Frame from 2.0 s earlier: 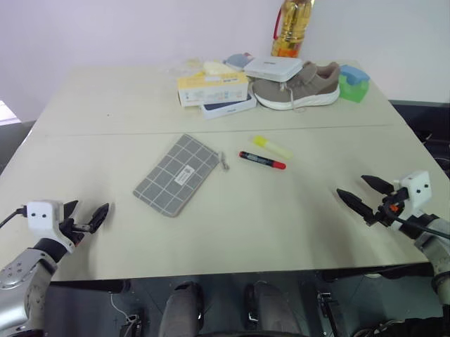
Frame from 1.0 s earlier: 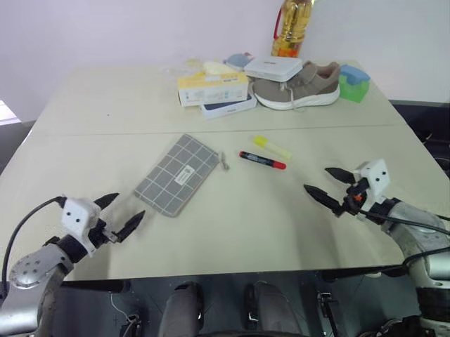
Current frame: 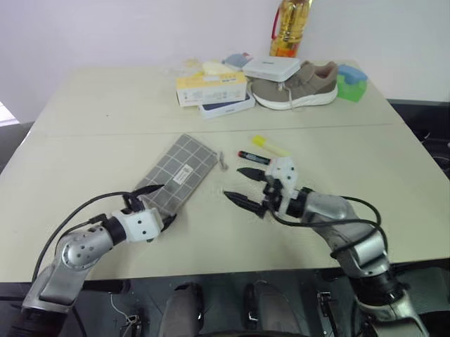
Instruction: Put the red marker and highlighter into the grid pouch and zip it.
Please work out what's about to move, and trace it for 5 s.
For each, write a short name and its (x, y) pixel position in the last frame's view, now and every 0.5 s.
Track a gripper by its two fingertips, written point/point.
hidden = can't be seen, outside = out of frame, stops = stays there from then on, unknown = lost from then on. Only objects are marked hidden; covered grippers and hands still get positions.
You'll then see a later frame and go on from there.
gray grid pouch: (176, 176) (176, 176) (176, 176) (175, 176) (170, 173) (167, 172) (168, 171) (171, 168) (176, 161) (180, 165) (177, 169)
left gripper: (165, 185)/(176, 214) (162, 183)/(176, 211) (162, 179)/(172, 211) (162, 176)/(168, 211) (169, 188)/(164, 199) (165, 188)/(162, 198) (166, 187)/(163, 197) (171, 184)/(169, 194) (177, 180)/(176, 189) (177, 181)/(177, 189) (172, 183)/(172, 191)
right gripper: (224, 192)/(237, 169) (202, 174)/(203, 161) (198, 173)/(200, 163) (194, 172)/(196, 165) (193, 171)/(198, 164) (216, 156)/(231, 144) (210, 162)/(223, 149) (205, 165)/(211, 157) (195, 167)/(199, 163) (203, 164)/(206, 161) (211, 175)/(227, 157)

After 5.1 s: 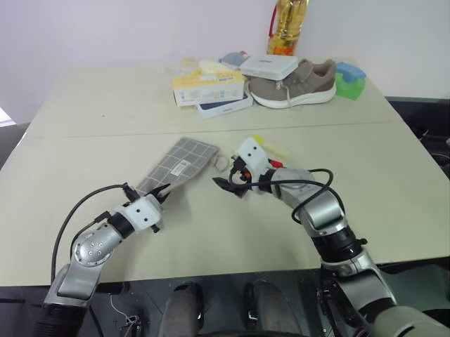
gray grid pouch: (176, 169) (178, 170) (179, 170) (178, 169) (179, 168) (182, 168) (182, 166) (183, 166) (188, 164) (195, 164) (195, 165)
left gripper: (171, 184)/(171, 192) (172, 184)/(172, 192) (172, 185)/(172, 192) (172, 184)/(172, 192) (174, 184)/(174, 192) (179, 185)/(179, 192) (174, 178)/(175, 185) (174, 177)/(176, 184) (176, 174)/(178, 180) (184, 176)/(186, 182) (185, 176)/(186, 182)
right gripper: (212, 178)/(231, 156) (212, 167)/(226, 151) (209, 165)/(222, 149) (217, 158)/(220, 153) (211, 164)/(214, 160) (207, 171)/(209, 168) (215, 168)/(217, 164) (211, 172)/(213, 168) (200, 178)/(203, 174) (191, 187)/(193, 183) (193, 189)/(198, 179)

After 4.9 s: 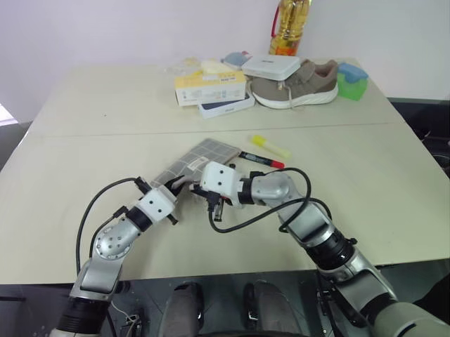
gray grid pouch: (195, 165) (194, 163) (197, 164) (200, 162) (210, 154) (210, 155) (210, 156) (213, 154) (215, 156) (218, 157) (222, 163)
red and black marker: (262, 160) hidden (262, 160) (263, 156) (271, 152) (270, 151) (271, 153) (270, 155) (271, 156) (272, 155) (268, 159)
left gripper: (185, 176)/(186, 182) (184, 176)/(186, 182) (183, 179)/(188, 185) (184, 176)/(188, 181) (189, 166)/(193, 170) (189, 170)/(193, 174) (189, 170)/(193, 174) (191, 168)/(195, 172) (194, 172)/(198, 176) (196, 175)/(201, 179) (199, 178)/(203, 183)
right gripper: (190, 190)/(193, 185) (219, 182)/(233, 153) (255, 173)/(273, 156) (267, 165)/(273, 159) (279, 163)/(284, 156) (278, 162)/(283, 155) (278, 164)/(283, 157) (278, 166)/(283, 158) (280, 166)/(285, 159) (281, 165)/(285, 157) (276, 171)/(280, 157)

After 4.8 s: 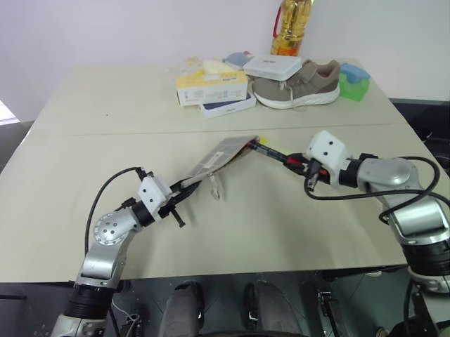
gray grid pouch: (219, 159) (225, 168) (230, 177) (219, 172) (204, 160) (200, 154) (212, 154) (224, 157) (233, 167) (241, 177) (242, 169)
red and black marker: (275, 154) (259, 166) (243, 178) (223, 176) hidden hidden hidden hidden hidden hidden hidden
yellow highlighter: (271, 147) (271, 147) (271, 147) (271, 147) (271, 147) (272, 145) (269, 148) (266, 156) (263, 169) (260, 181) (252, 172)
left gripper: (197, 176)/(202, 180) (201, 180)/(205, 185) (204, 184)/(208, 190) (195, 181)/(199, 186) (184, 173)/(189, 177) (182, 168)/(187, 172) (191, 164)/(195, 168) (200, 165)/(204, 170) (207, 175)/(211, 181) (214, 185)/(217, 192) (217, 176)/(220, 182)
right gripper: (283, 164)/(287, 155) (269, 180)/(273, 159) (255, 196)/(259, 163) (260, 174)/(273, 144) (268, 155)/(286, 138) (275, 157)/(287, 148) (278, 163)/(288, 153) (278, 171)/(285, 158) (276, 180)/(278, 166) (275, 190)/(271, 174) (265, 187)/(267, 163)

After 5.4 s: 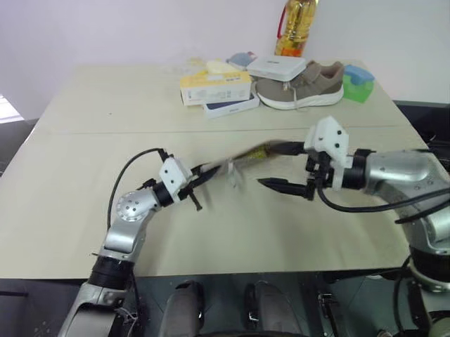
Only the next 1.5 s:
gray grid pouch: (241, 157) (247, 147) (243, 152) (239, 159)
yellow highlighter: (246, 156) (245, 146) hidden hidden
left gripper: (217, 161)/(221, 166) (220, 154)/(225, 157) (216, 155)/(221, 159) (210, 158)/(215, 161)
right gripper: (257, 180)/(267, 147) (227, 174)/(240, 160) (258, 161)/(268, 153) (302, 148)/(309, 143)

